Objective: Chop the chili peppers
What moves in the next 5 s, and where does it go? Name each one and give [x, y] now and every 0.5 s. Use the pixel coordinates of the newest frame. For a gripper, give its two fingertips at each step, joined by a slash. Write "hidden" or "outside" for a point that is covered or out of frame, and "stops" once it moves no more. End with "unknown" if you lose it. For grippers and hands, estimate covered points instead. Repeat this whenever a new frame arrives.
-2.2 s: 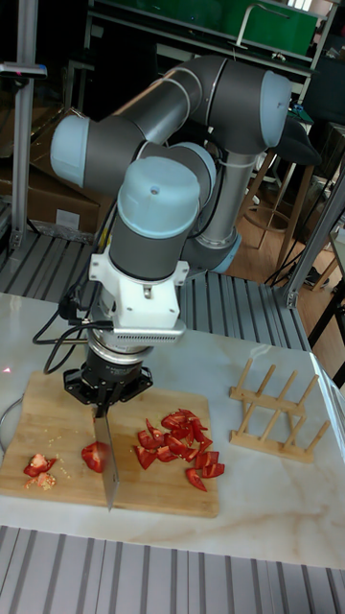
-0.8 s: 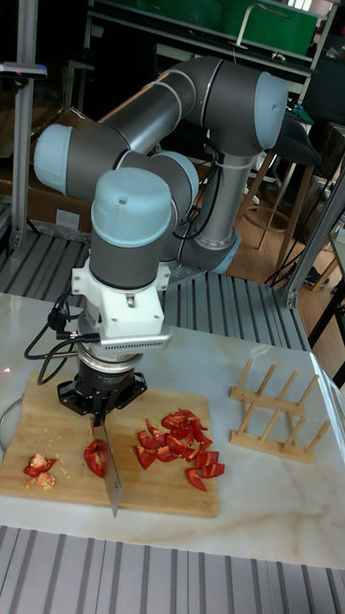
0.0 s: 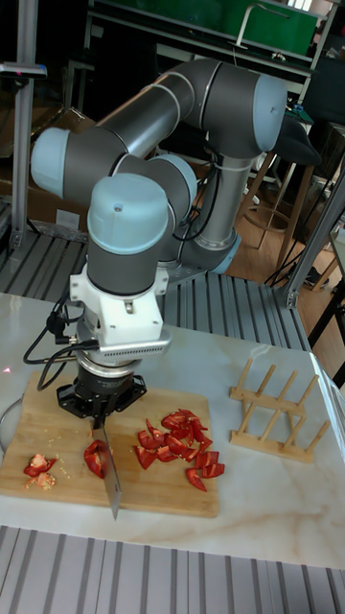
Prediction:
steel cleaver: [106, 455] [110, 456] [113, 456] [116, 457] [118, 459] [123, 452] [128, 444] [133, 436] [133, 437] stops
red chili pepper chunk: [99, 459] [102, 459] [105, 459] [105, 460] [96, 459] [94, 461] stops
seeded red chili pepper slice: [106, 456] [109, 457] [112, 457] [115, 457] [116, 455] stops
black robot gripper: [96, 428]/[101, 428] [99, 429]/[104, 429] [103, 430]/[108, 429] [106, 432]/[110, 430] [105, 434]/[110, 433] [113, 427]/[118, 426] [120, 419]/[125, 418] [125, 412]/[130, 411] [121, 419]/[125, 417] [117, 426]/[121, 423] [113, 429]/[117, 426]

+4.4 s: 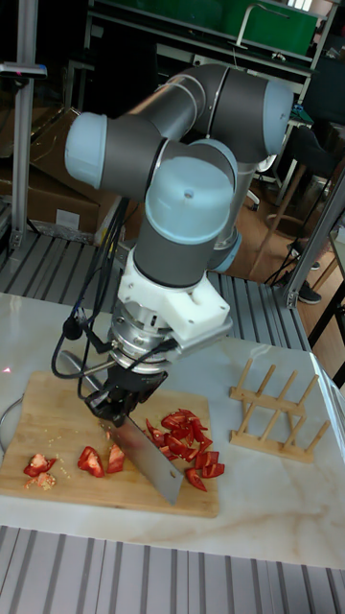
steel cleaver: [133, 438] [131, 438] [130, 438] [128, 439] [129, 439] [130, 439] [131, 439] [132, 434] [138, 433] [148, 433] [158, 436]
black robot gripper: [118, 425]/[122, 422] [114, 428]/[118, 425] [110, 432]/[114, 428] [107, 435]/[111, 431] [107, 436]/[111, 432] [108, 437]/[111, 433] [108, 438]/[112, 433] [108, 435]/[112, 431] [115, 432]/[119, 428] [128, 429]/[131, 425] [139, 429]/[142, 425]

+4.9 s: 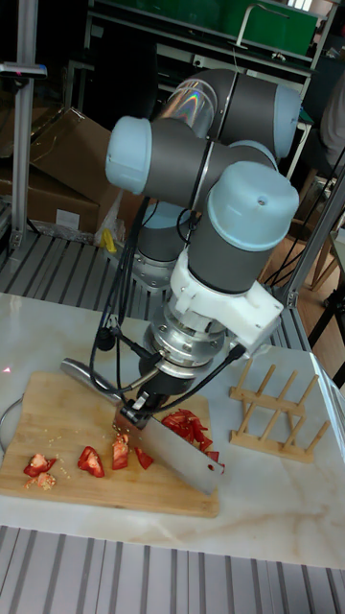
steel cleaver: [156, 433] [162, 447] [168, 462] [166, 463] [158, 457] [150, 451] [138, 437] [126, 423] [120, 426] stops
seeded red chili pepper slice: [120, 452] [120, 452] [120, 452] [119, 452] [116, 452] stops
black robot gripper: [137, 427]/[141, 422] [143, 440]/[147, 436] [149, 454]/[153, 449] [146, 456]/[150, 451] [136, 450]/[140, 446] [127, 445]/[130, 440] [116, 431]/[120, 427] [106, 417]/[110, 413] [101, 422]/[105, 418] stops

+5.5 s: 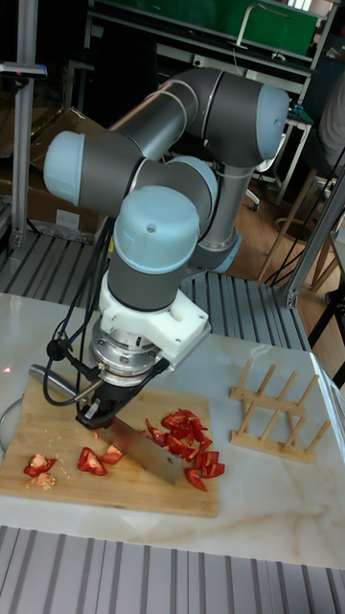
steel cleaver: [119, 431] [122, 437] [125, 443] [128, 448] [127, 450] [127, 453] [132, 461] [137, 469] [141, 475] [143, 479] [146, 480]
seeded red chili pepper slice: [114, 452] [116, 455] [118, 458] [119, 460] [116, 461] [115, 461] [114, 462] [114, 463] [114, 463] [115, 462] [116, 460]
black robot gripper: [100, 428]/[104, 424] [103, 433]/[107, 429] [105, 438]/[109, 434] [107, 443]/[111, 438] [105, 444]/[109, 440] [105, 446]/[110, 442] [112, 450]/[117, 447] [119, 455]/[124, 452] [125, 459]/[130, 456] [128, 463]/[133, 460] [131, 465]/[136, 462]

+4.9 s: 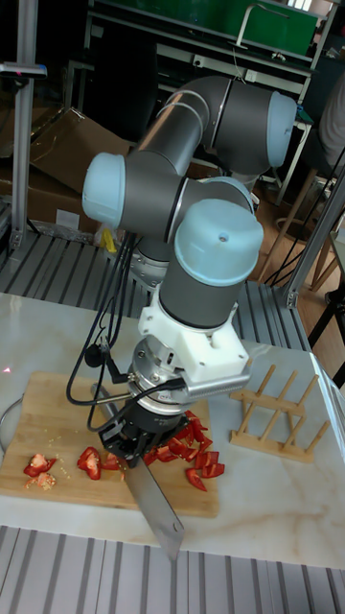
steel cleaver: [146, 481] [147, 477] [146, 475] [144, 474] [143, 472] [145, 466] [146, 460] [135, 448] [116, 433] [100, 422] [104, 428]
seeded red chili pepper slice: [116, 461] [116, 459] [118, 458] [120, 457] [122, 455] [124, 453] [126, 450] hidden hidden hidden hidden
black robot gripper: [130, 466]/[135, 463] [133, 461]/[138, 458] [133, 458]/[138, 456] [132, 456]/[137, 454] [132, 452]/[137, 451] [134, 445]/[139, 444] [136, 438]/[141, 437] [123, 429]/[128, 426] [100, 417]/[105, 414] [83, 410]/[87, 406] [87, 419]/[91, 414]

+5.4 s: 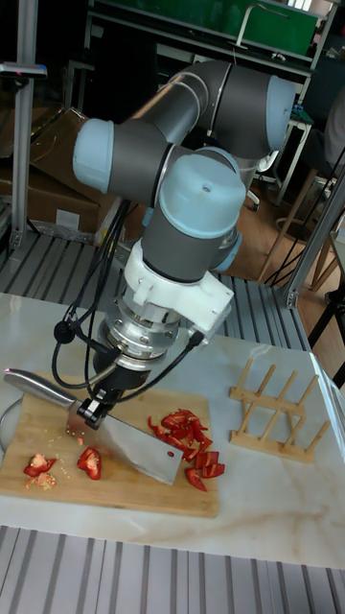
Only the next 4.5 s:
steel cleaver: [107, 433] [103, 438] [102, 442] [103, 445] [104, 448] [104, 451] [103, 454] [102, 457] [103, 458] [107, 457]
red chili pepper chunk: [89, 463] [89, 463] [89, 463] [89, 464] [89, 467] [89, 469] [89, 470] [89, 471] [87, 474] [84, 478]
black robot gripper: [91, 426]/[94, 421] [89, 432]/[92, 427] [91, 438]/[93, 433] [93, 442]/[96, 438] [95, 447]/[98, 442] [96, 451]/[99, 446] [95, 454]/[98, 449] [94, 457]/[97, 452] [95, 459]/[97, 454] [98, 459]/[101, 454]

